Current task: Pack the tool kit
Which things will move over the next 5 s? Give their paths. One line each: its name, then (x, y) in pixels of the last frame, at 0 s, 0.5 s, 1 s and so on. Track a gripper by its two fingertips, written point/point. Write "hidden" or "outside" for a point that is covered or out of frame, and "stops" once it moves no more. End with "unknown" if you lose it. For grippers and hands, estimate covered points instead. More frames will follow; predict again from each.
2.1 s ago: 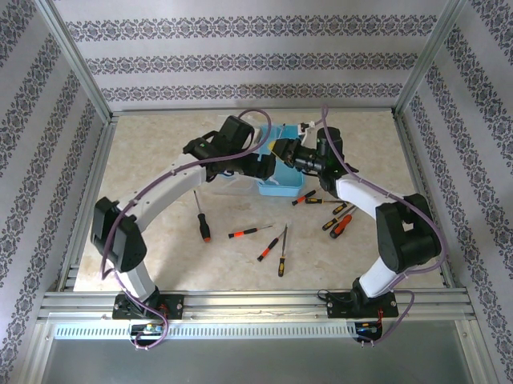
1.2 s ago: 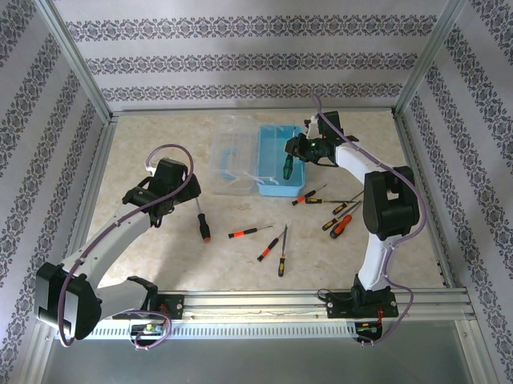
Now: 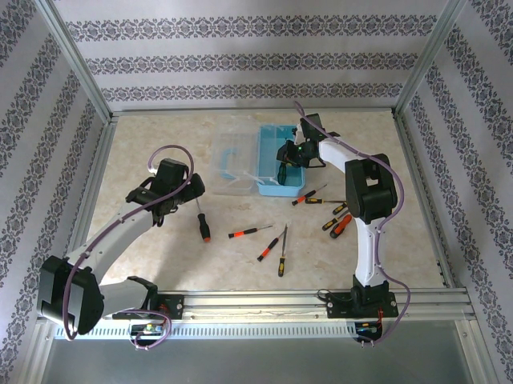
green-handled screwdriver: (283, 166) (278, 165) (273, 164) (267, 164) stops
large black and orange screwdriver: (203, 222) (203, 222) (203, 222) (203, 222) (203, 222) (203, 222) (201, 222) (198, 221) (190, 202) (204, 167) (242, 166)
robot's left gripper: (169, 196)/(196, 184) (181, 199)/(207, 189) (182, 199)/(208, 189) (182, 205)/(206, 196) (187, 214)/(209, 206) (197, 224)/(215, 219) (193, 234)/(209, 230) (195, 233)/(203, 232) (186, 220)/(194, 219) (199, 178)/(207, 178) (237, 178)/(245, 179)
robot's right gripper: (278, 159)/(283, 161) (276, 159)/(283, 162) (277, 146)/(285, 150) (285, 146)/(293, 150) (293, 178)/(302, 181) (295, 183)/(304, 186) (296, 184)/(304, 187) (296, 184)/(303, 187) (295, 185)/(302, 188) (294, 180)/(305, 185) (288, 164)/(299, 169)

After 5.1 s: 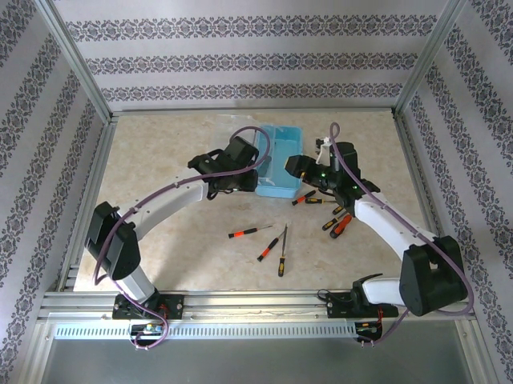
large black and orange screwdriver: (250, 167) (272, 166) (274, 166) (276, 166) (280, 159) (282, 158) (281, 166) (281, 166) (279, 164) (273, 162) (273, 162)
robot's left gripper: (244, 179)/(251, 180) (267, 183)/(274, 184) (270, 183)/(277, 185) (261, 181)/(280, 186) (235, 185)/(260, 194) (221, 191)/(248, 199) (219, 194)/(246, 201) (219, 194)/(247, 201) (219, 192)/(247, 200) (220, 179)/(250, 187) (207, 147)/(239, 150)
robot's right gripper: (286, 163)/(296, 168) (271, 158)/(278, 164) (267, 164)/(271, 168) (270, 166)/(272, 168) (278, 149)/(281, 151) (278, 152)/(281, 153) (277, 160)/(281, 162) (277, 161)/(281, 163) (275, 159)/(281, 162) (277, 153)/(284, 156) (305, 160)/(314, 164)

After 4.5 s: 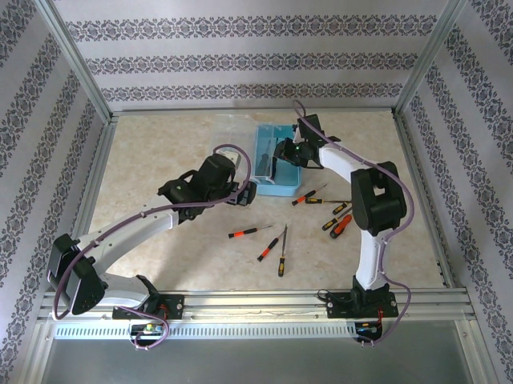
large orange-handled screwdriver: (343, 223) (343, 223) (343, 223) (343, 223) (343, 223) (343, 223) (345, 222) (349, 220) (349, 213) hidden (284, 158)
robot's left gripper: (221, 179)/(250, 187) (208, 147)/(239, 150) (200, 161)/(227, 155) (215, 168)/(238, 159) (223, 169)/(245, 159) (221, 166)/(242, 156) (221, 163)/(241, 152) (221, 163)/(241, 152) (220, 162)/(240, 151) (204, 156)/(224, 143) (196, 151)/(215, 136)
robot's right gripper: (277, 154)/(284, 157) (304, 160)/(313, 163) (339, 197)/(352, 203) (342, 215)/(350, 220) (341, 218)/(350, 224) (332, 225)/(343, 231) (336, 226)/(346, 231) (340, 224)/(346, 228) (344, 220)/(349, 223) (295, 173)/(301, 174) (280, 165)/(286, 165)

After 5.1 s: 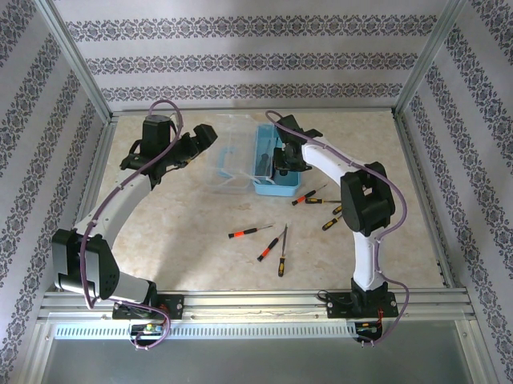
file with yellow and black handle: (283, 255) (283, 255) (283, 255) (283, 255) (283, 255) (283, 255) (283, 255) (283, 255) (283, 255) (284, 250) (288, 222)
robot's left gripper: (197, 150)/(214, 136) (197, 150)/(214, 134) (197, 151)/(214, 135) (198, 152)/(215, 137) (206, 153)/(222, 139) (206, 153)/(223, 139) (208, 154)/(223, 138) (211, 156)/(225, 141) stops
robot's right gripper: (281, 166)/(286, 166) (281, 172)/(288, 173) (281, 160)/(292, 162) (289, 178)/(300, 179) (305, 230)/(315, 232) (293, 239)/(304, 240) (280, 239)/(291, 239) (279, 247)/(289, 248) (280, 258)/(287, 258) (286, 256)/(289, 257) (295, 235)/(298, 235)

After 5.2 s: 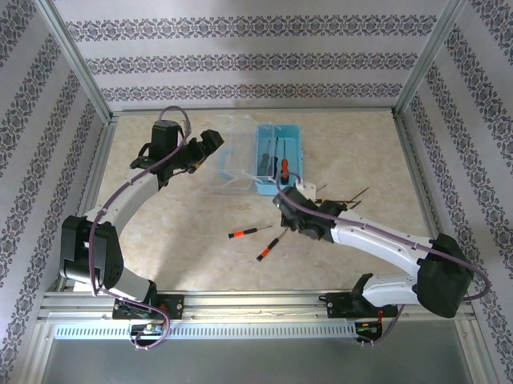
file with yellow and black handle: (290, 210) (263, 160) (260, 147) (259, 149) (255, 152) stops
robot's left gripper: (206, 157)/(222, 142) (199, 157)/(213, 139) (198, 155)/(212, 137) (198, 155)/(211, 137) (198, 155)/(211, 137) (199, 153)/(212, 136) (218, 156)/(233, 141) (257, 175)/(274, 168) (258, 179)/(276, 172) stops
robot's right gripper: (293, 213)/(295, 213) (259, 156)/(260, 156) (261, 152)/(262, 152) (255, 154)/(260, 155) (254, 152)/(260, 154) (269, 139)/(277, 141) (319, 186)/(330, 189) (339, 214)/(350, 219) (330, 216)/(340, 220) (329, 219)/(337, 223) (340, 220)/(344, 222)

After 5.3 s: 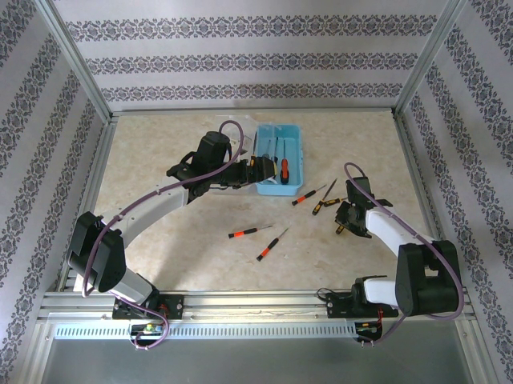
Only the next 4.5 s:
file with yellow and black handle: (349, 220) (349, 222) (345, 216) (337, 205) (329, 194) (278, 150) (264, 151) (260, 154) stops
robot's left gripper: (257, 178)/(276, 172) (257, 177)/(276, 171) (256, 176)/(275, 170) (254, 174)/(273, 168) (238, 163)/(256, 154) (200, 148)/(216, 133) stops
robot's right gripper: (344, 220)/(348, 223) (342, 222)/(349, 226) (344, 222)/(348, 224) (349, 219)/(353, 221) (324, 195)/(327, 196) (275, 151)/(278, 152) (260, 155)/(263, 156) (257, 159)/(262, 159) (255, 156)/(263, 157) (272, 151)/(280, 152)

